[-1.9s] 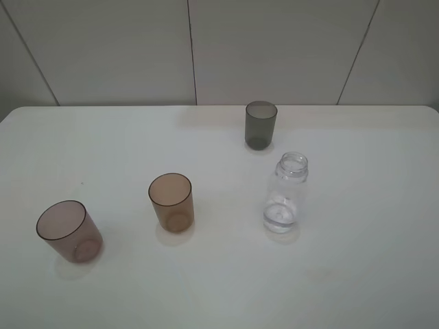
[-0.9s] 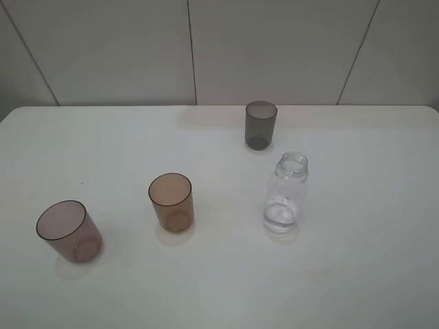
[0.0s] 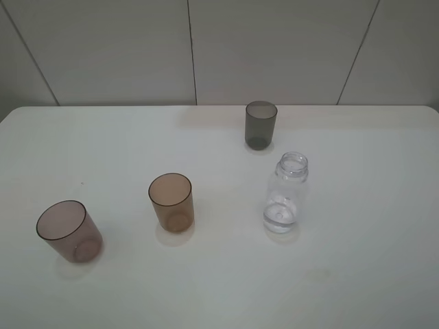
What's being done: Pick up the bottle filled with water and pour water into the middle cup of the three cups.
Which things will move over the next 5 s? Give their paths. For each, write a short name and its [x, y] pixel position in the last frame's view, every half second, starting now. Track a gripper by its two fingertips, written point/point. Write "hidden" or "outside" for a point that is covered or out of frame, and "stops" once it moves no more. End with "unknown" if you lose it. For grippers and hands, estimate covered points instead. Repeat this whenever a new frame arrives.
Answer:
black robot gripper: outside outside [354, 149]/[405, 128] [295, 189]/[344, 162] [282, 211]/[330, 179] [281, 221]/[329, 196] [280, 231]/[327, 213] [273, 215]/[321, 201] [266, 200]/[315, 190] [257, 193]/[305, 182] [253, 193]/[296, 183]

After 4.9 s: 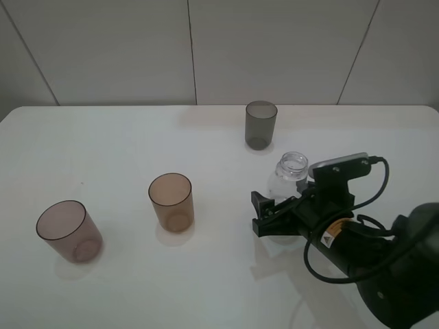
clear plastic bottle: [285, 194] [284, 191] [280, 177] [268, 165] [241, 157] [223, 142] [225, 135] [220, 128] [216, 126] [211, 127] [205, 133]
black robot gripper: [252, 193]/[298, 183] [255, 192]/[292, 185] [252, 180]/[288, 171] [244, 174]/[278, 159] [225, 177]/[254, 151] [210, 162]/[235, 133] [214, 149]/[233, 118] [207, 146]/[221, 107] [207, 145]/[216, 104] [206, 146]/[211, 103] [203, 152]/[203, 109]

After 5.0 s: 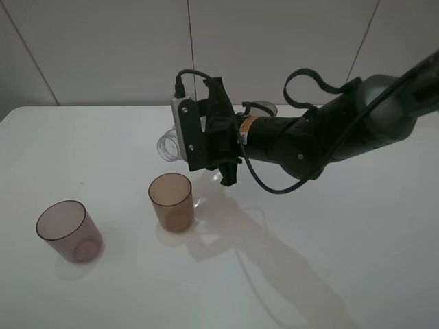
clear plastic bottle: [204, 133] [206, 134] [206, 134] [206, 130] [203, 125] [202, 121] [200, 120] [198, 119] [196, 117] [195, 112] [192, 115]
black robot gripper: [202, 153]/[202, 110] [204, 153]/[202, 110] [206, 153]/[197, 112] [206, 148]/[195, 108] [205, 142]/[189, 103] [205, 137]/[183, 100] [205, 135]/[181, 100] [205, 133]/[179, 99] [204, 130]/[177, 96] [204, 125]/[176, 91] [204, 126]/[175, 93]

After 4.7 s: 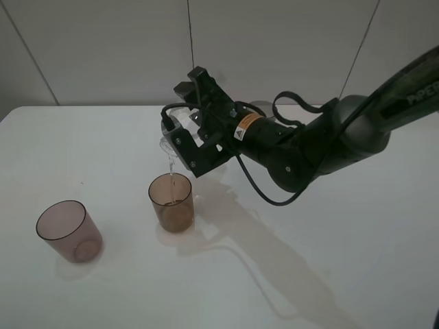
clear plastic bottle: [193, 111] [191, 117] [188, 115] [187, 109] [188, 106] [200, 121] [225, 105] [253, 124] [260, 147] [259, 155] [259, 162]
black robot gripper: [203, 123]/[175, 89] [204, 127]/[174, 96] [201, 123]/[169, 94] [200, 116]/[166, 89] [201, 114]/[167, 86] [201, 137]/[191, 95] [208, 123]/[225, 91] [225, 138]/[257, 120] [231, 155]/[267, 140] [229, 159]/[272, 143] [237, 155]/[284, 137]

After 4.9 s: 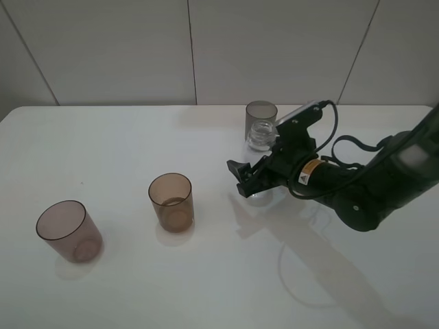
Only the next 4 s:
black robot gripper: [227, 162]/[276, 146] [269, 130]/[309, 109] [311, 97]/[343, 72] [384, 108]/[432, 77] outside outside outside outside outside

